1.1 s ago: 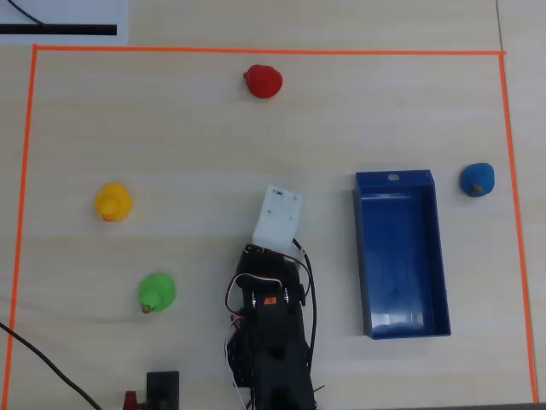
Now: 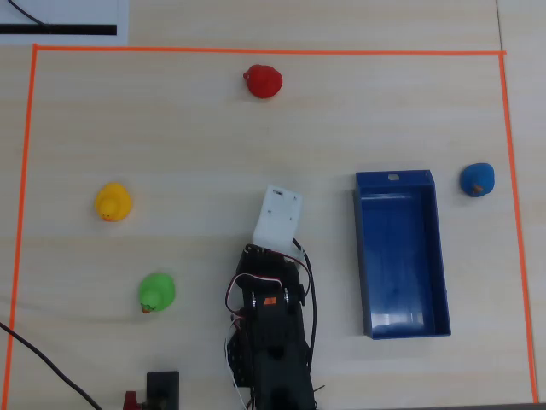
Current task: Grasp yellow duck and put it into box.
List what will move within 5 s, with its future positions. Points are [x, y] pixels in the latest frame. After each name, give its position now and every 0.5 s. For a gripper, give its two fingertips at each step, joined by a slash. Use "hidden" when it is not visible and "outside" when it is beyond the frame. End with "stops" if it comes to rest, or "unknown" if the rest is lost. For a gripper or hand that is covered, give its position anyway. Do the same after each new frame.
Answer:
gripper: [263, 252]/[261, 251] [263, 252]/[261, 251] [263, 252]/[261, 251] [264, 252]/[260, 251] [267, 232]/[234, 221] [217, 204]/[171, 186] [163, 220]/[117, 203] [131, 219]/[86, 201] [123, 215]/[80, 198] [125, 217]/[84, 200] [122, 216]/[115, 213]

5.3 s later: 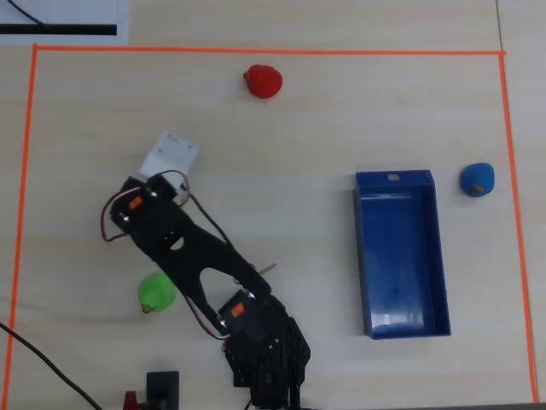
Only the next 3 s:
yellow rubber duck: hidden [408, 152] [401, 234] hidden hidden hidden [388, 207]
gripper: [155, 208]/[150, 205] [404, 167]/[401, 162] [408, 238]/[406, 233] [410, 208]/[387, 168] [272, 229]/[232, 206] [268, 252]/[227, 235] [270, 252]/[257, 246]

